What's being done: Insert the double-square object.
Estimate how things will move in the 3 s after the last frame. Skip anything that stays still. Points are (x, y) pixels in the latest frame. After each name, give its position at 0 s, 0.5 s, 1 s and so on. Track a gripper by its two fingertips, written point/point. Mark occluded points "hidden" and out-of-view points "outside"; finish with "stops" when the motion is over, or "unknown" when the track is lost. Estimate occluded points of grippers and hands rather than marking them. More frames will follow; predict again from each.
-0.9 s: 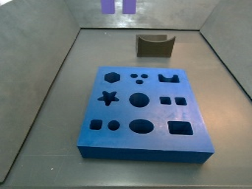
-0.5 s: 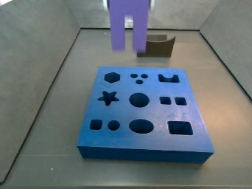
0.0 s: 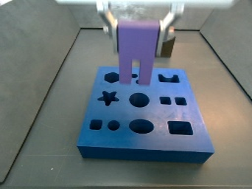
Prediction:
purple double-square peg: (137, 50) (156, 58) (166, 66) (175, 74) (180, 79) (178, 86) (176, 95)
robot gripper: (116, 53)/(158, 56) (135, 60)/(177, 62) (146, 69)/(186, 70) (157, 76)/(194, 78) (161, 81)/(197, 82) (162, 87)/(195, 88) (160, 98)/(190, 98)

